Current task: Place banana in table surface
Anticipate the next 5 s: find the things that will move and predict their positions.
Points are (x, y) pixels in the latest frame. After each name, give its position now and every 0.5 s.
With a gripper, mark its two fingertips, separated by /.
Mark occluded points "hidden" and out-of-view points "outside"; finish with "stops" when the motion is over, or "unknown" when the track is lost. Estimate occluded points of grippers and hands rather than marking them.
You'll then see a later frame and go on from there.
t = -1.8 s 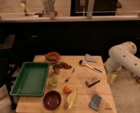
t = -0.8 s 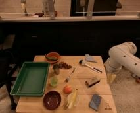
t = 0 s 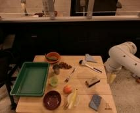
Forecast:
robot's right gripper: (108, 83)/(104, 67) (108, 83)/(104, 67) (108, 83)/(104, 67) (108, 83)/(104, 67) (108, 84)/(102, 68) (99, 91)/(89, 75) (94, 99)/(78, 87) (92, 101)/(75, 90) (89, 99)/(72, 89) (84, 99)/(67, 89) (81, 100)/(65, 90)

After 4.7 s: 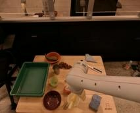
yellow banana: (74, 99) (74, 99) (74, 99) (74, 99) (74, 99) (74, 97) (74, 93) (76, 88) (78, 83) (79, 79) (77, 77)
robot's right gripper: (82, 99)/(66, 90) (80, 100)/(65, 90) (80, 101)/(65, 91) (78, 99)/(68, 93) (76, 96)/(74, 95) (76, 95)/(75, 94) (76, 90)/(75, 89) (77, 82)/(76, 82) (78, 80)/(77, 79) (78, 77)/(77, 77) (77, 75)/(76, 75)

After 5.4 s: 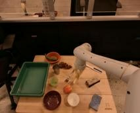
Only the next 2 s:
yellow banana: (77, 76) (79, 76) stops
robot's right gripper: (78, 74)/(77, 74) (79, 74)/(78, 73) (81, 74)/(77, 73) (85, 76)/(73, 72) (86, 76)/(73, 71)

